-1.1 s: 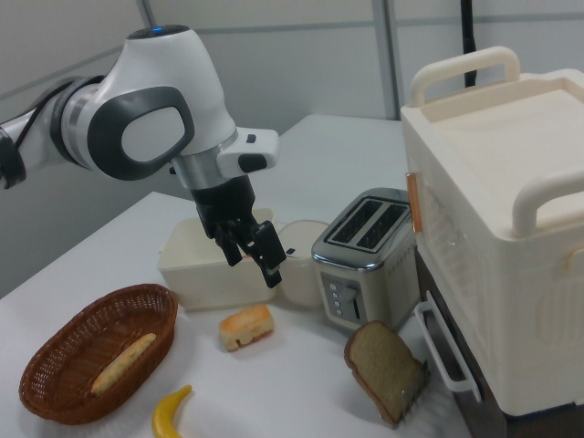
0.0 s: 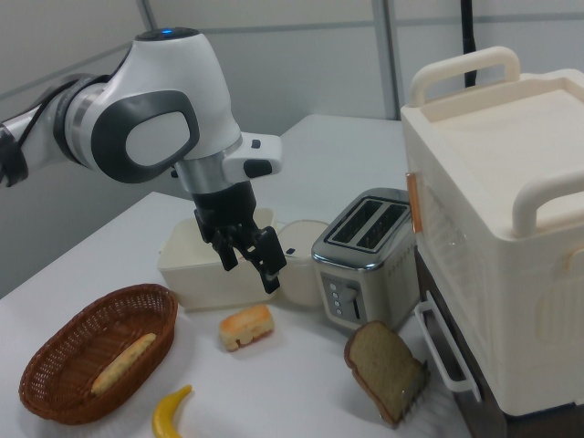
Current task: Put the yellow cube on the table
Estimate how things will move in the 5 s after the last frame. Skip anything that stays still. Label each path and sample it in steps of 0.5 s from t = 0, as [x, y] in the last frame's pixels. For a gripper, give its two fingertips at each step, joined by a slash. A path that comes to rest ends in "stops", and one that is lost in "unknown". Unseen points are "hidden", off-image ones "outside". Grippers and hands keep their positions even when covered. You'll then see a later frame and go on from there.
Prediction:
gripper: [273, 289]/[235, 269] [268, 314]/[237, 285] [343, 381]/[314, 334] outside/[387, 396] outside outside outside outside outside [419, 436]/[397, 409] [324, 339]/[306, 323]

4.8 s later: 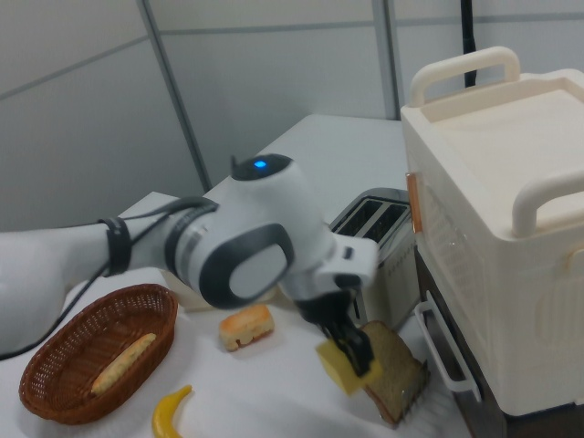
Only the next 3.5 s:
yellow cube: [349, 365] [293, 330] [309, 347] [325, 364] [340, 380] stops
gripper: [363, 372]/[343, 352] [309, 338]/[290, 323] [312, 344]/[287, 323] [308, 338]/[278, 315] [245, 273]/[216, 255] stops

